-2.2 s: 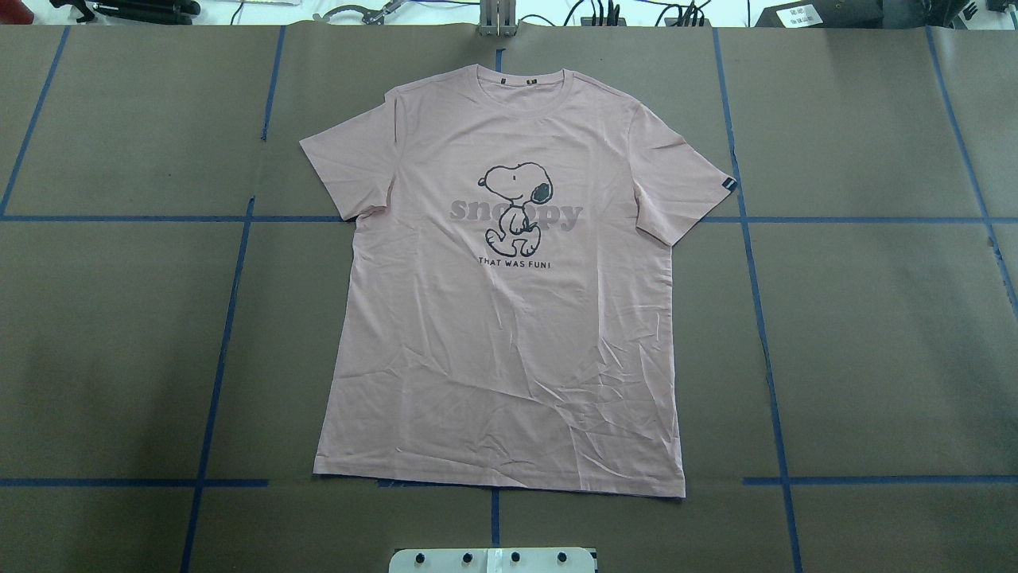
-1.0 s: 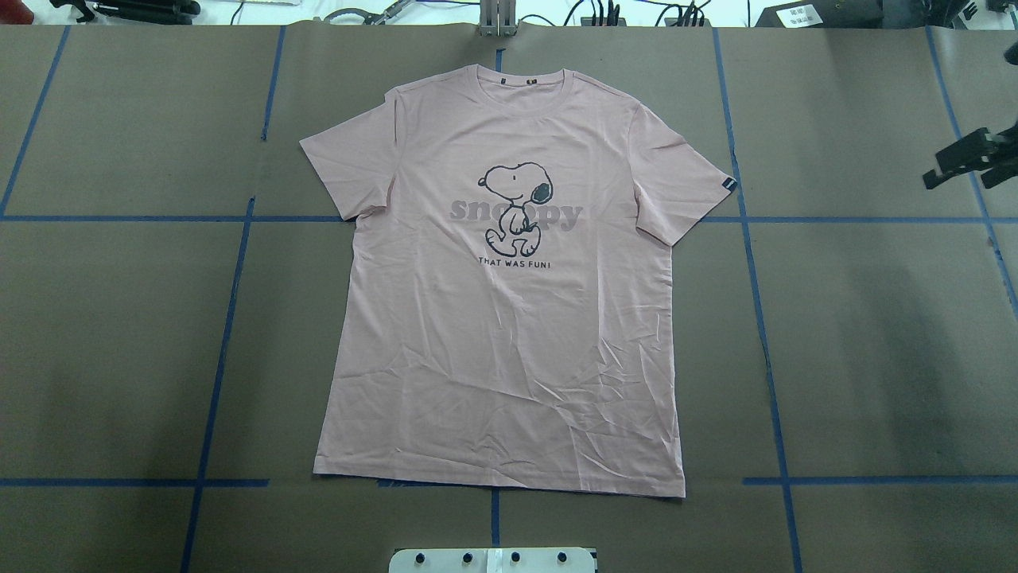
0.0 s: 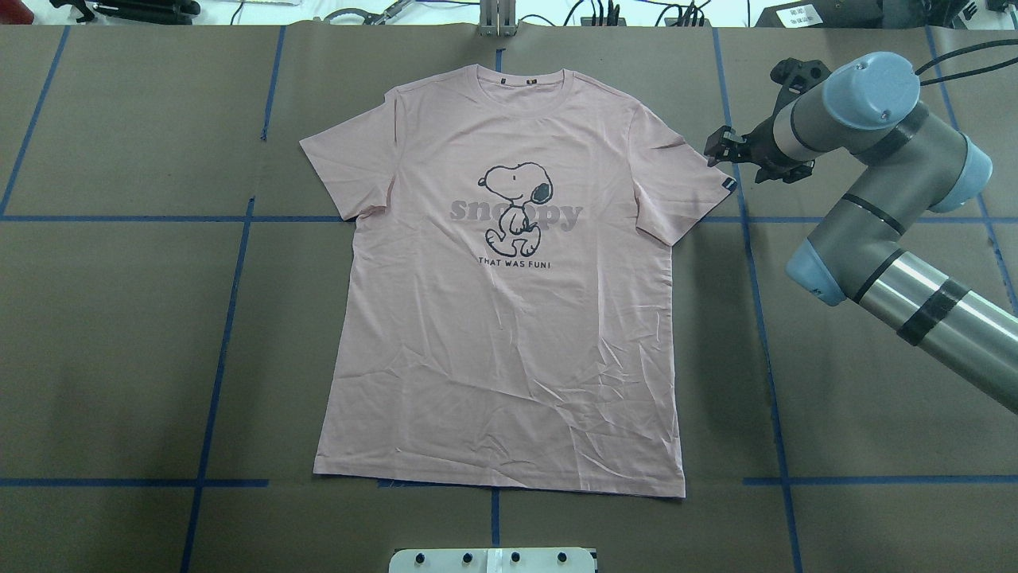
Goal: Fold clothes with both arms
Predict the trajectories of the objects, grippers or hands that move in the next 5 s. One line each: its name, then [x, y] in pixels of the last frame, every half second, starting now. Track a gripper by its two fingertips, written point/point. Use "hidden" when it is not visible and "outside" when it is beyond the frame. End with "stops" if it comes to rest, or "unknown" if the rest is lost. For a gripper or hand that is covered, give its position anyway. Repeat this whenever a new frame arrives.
robot's left gripper: outside outside outside outside outside outside outside [169, 192]/[222, 194] [263, 178]/[313, 172] [281, 157]/[325, 152] [286, 150]/[321, 146]
robot's right gripper: [712, 162]/[755, 176] [709, 171]/[749, 184] [713, 176]/[740, 185] [715, 177]/[716, 178] [649, 175]/[650, 175] [592, 163]/[594, 163] [567, 153]/[600, 167] [613, 179]/[663, 201] [673, 224]/[724, 246] [674, 233]/[726, 254] [674, 232]/[726, 253]

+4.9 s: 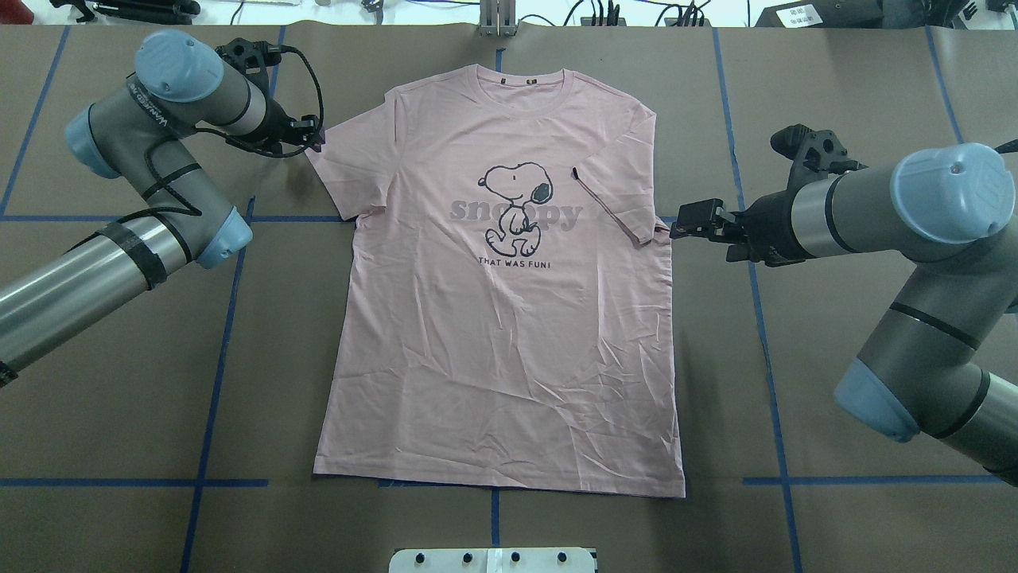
robot's left gripper: [284, 152]/[321, 148] [294, 145]/[316, 143] [302, 144]/[313, 143] [317, 136]/[317, 136] [380, 143]/[380, 143] [429, 146]/[430, 146] [443, 134]/[443, 133] [432, 134]/[452, 127] [437, 189]/[470, 172] [436, 210]/[468, 192] [432, 215]/[464, 197]
robot's right gripper: [674, 232]/[725, 253] [675, 233]/[727, 254] [676, 234]/[727, 254] [674, 235]/[726, 256] [669, 243]/[721, 263] [666, 250]/[718, 269] [662, 256]/[714, 274] [656, 260]/[708, 278] [626, 302]/[677, 325] [611, 400]/[657, 428] [634, 463]/[684, 492]

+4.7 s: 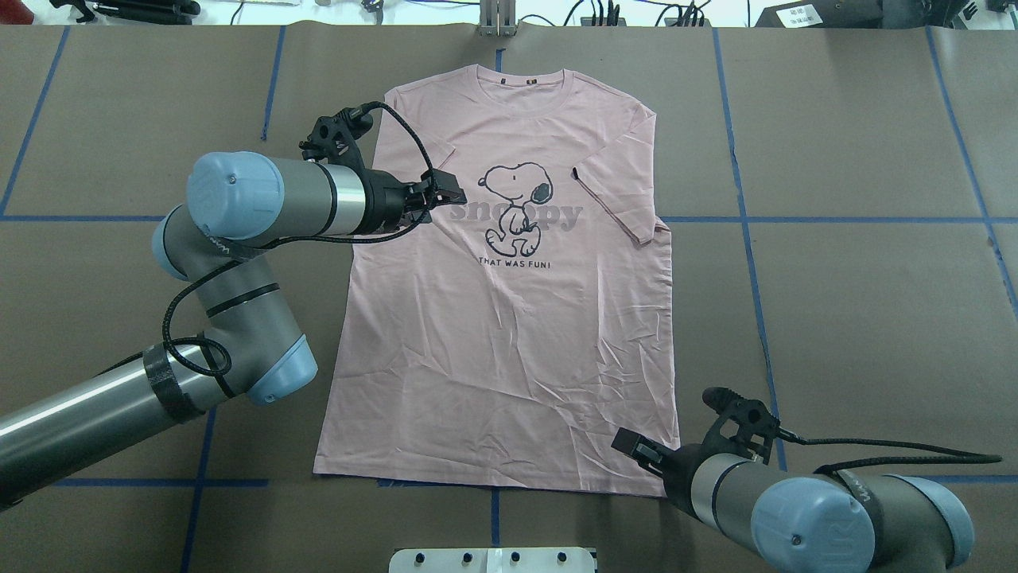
robot's left gripper: [432, 213]/[464, 196] [432, 215]/[464, 198] [433, 215]/[465, 197] [432, 215]/[464, 198] [406, 268]/[439, 246] [357, 421]/[399, 397] [315, 498]/[353, 475] [319, 494]/[352, 474] [316, 474]/[352, 451] [311, 473]/[348, 450] [326, 467]/[338, 459]
robot's right gripper: [621, 439]/[669, 466] [638, 474]/[688, 504] [648, 477]/[691, 504] [667, 486]/[674, 490] [670, 485]/[671, 485] stops

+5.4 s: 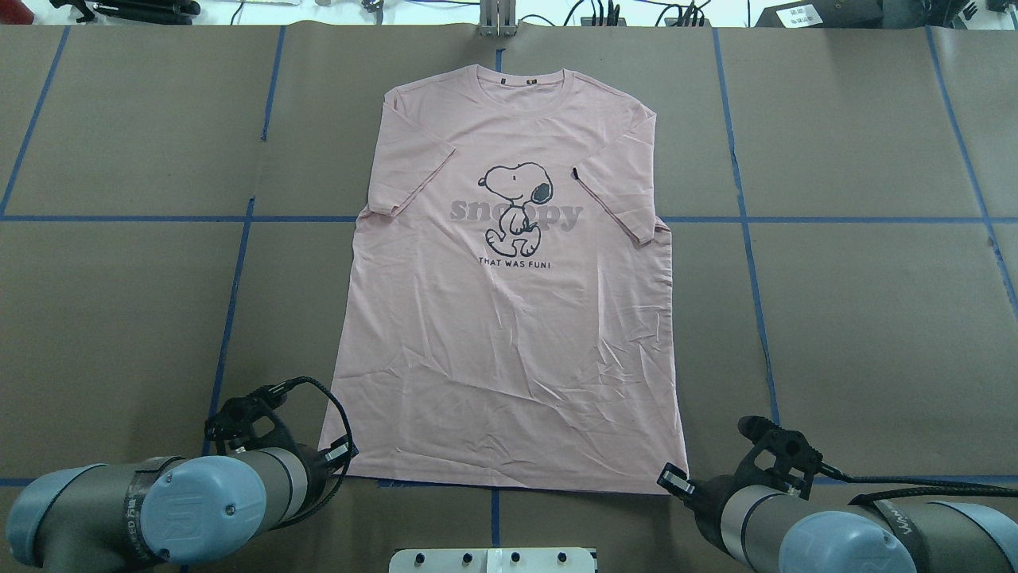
pink Snoopy T-shirt: [509, 285] [509, 285] [509, 285] [509, 285] [509, 285] [518, 293] [525, 318] [526, 319] [523, 276] [520, 248] [522, 241]
robot's left gripper: [334, 463]/[335, 463] [311, 474]/[340, 456] [302, 483]/[349, 454] [312, 478]/[343, 458] [329, 465]/[330, 464] [354, 470]/[356, 469] [346, 544]/[347, 543] [337, 469]/[338, 468] [337, 341]/[338, 341] [333, 237]/[335, 237] [346, 194]/[347, 194]
robot's right gripper: [678, 486]/[679, 487] [678, 485]/[679, 486] [678, 485]/[680, 486] [679, 485]/[680, 486] [680, 485]/[681, 486] [689, 490]/[690, 490] [719, 518]/[720, 519] [697, 437]/[698, 438] [681, 306]/[682, 307] [680, 189]/[681, 189] [675, 146]/[676, 147]

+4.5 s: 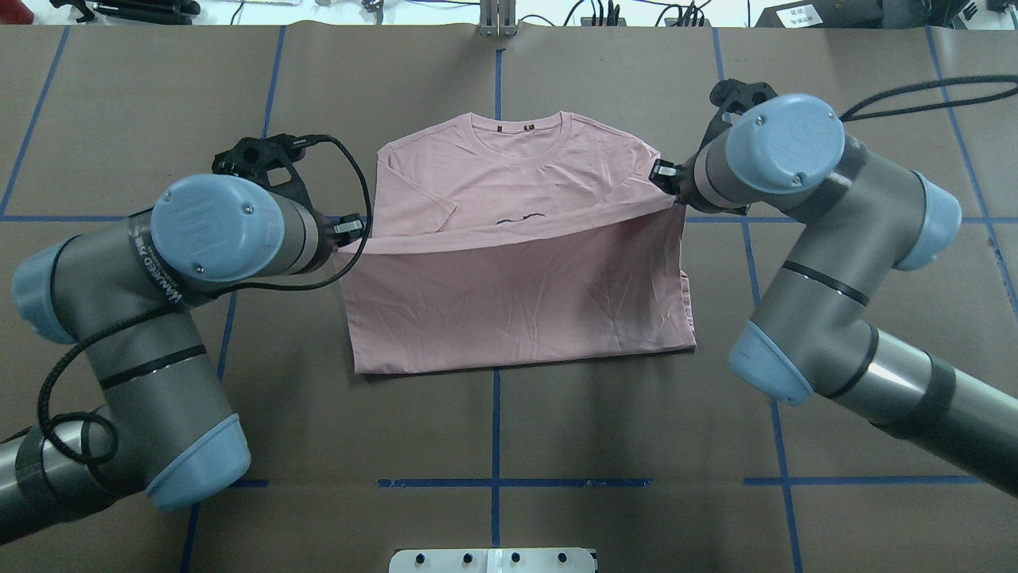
pink Snoopy T-shirt: [520, 248] [522, 242] [524, 236] [527, 231] [534, 224] [538, 218] stops
robot's left gripper: [331, 247]/[333, 246] [346, 196]/[347, 195] [368, 185]/[369, 184] [385, 178]/[386, 178] [380, 168]/[381, 167] [374, 164]/[375, 163] [376, 165]/[378, 164] [373, 168]/[390, 160] [379, 162]/[398, 153] [377, 167]/[396, 157] [373, 169]/[392, 160]
robot's right gripper: [682, 198]/[683, 199] [677, 148]/[678, 148] [662, 150]/[663, 151] [661, 157]/[662, 157] [668, 146]/[669, 146] [684, 145]/[685, 145] [690, 151]/[691, 152] [675, 152]/[684, 155] [650, 142]/[685, 155] [651, 231]/[693, 253] [672, 288]/[715, 312]

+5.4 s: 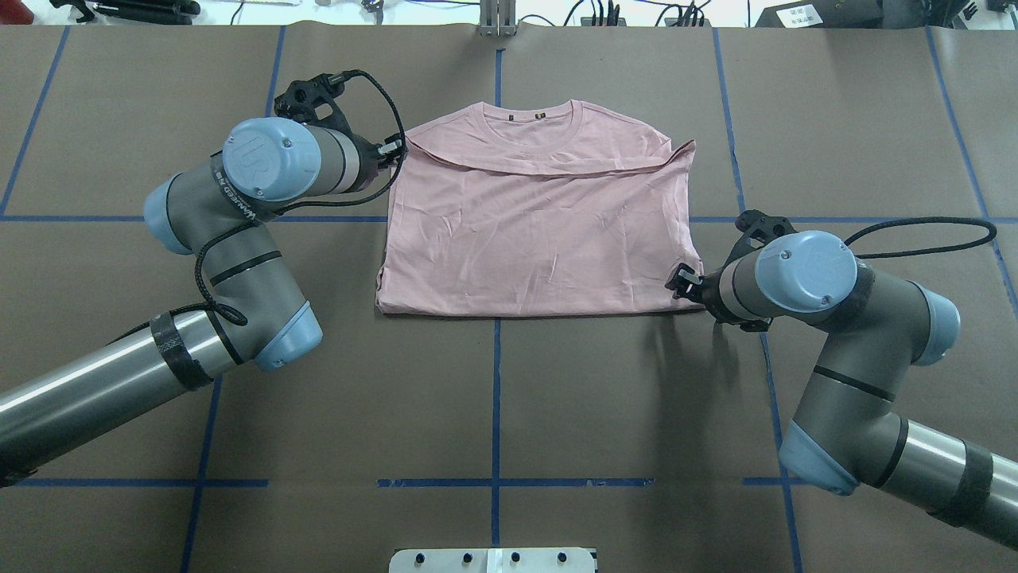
pink Snoopy T-shirt: [541, 215] [541, 215] [542, 223] [563, 282] [604, 389] [611, 407] stops
robot's left gripper: [376, 169]/[396, 159] [377, 169]/[397, 159] [379, 168]/[399, 159] [389, 173]/[409, 162] [391, 190]/[413, 178] [426, 255]/[451, 239] [420, 318]/[451, 301] [407, 365]/[440, 349] [414, 377]/[447, 363] [418, 376]/[451, 362] [412, 368]/[444, 355]
robot's right gripper: [677, 293]/[718, 316] [690, 294]/[712, 306] [694, 300]/[695, 300] [703, 423]/[705, 423] outside [666, 509]/[731, 535] [665, 431]/[728, 463] [673, 400]/[733, 433] [679, 391]/[739, 424] [683, 387]/[742, 420] [687, 382]/[745, 414]

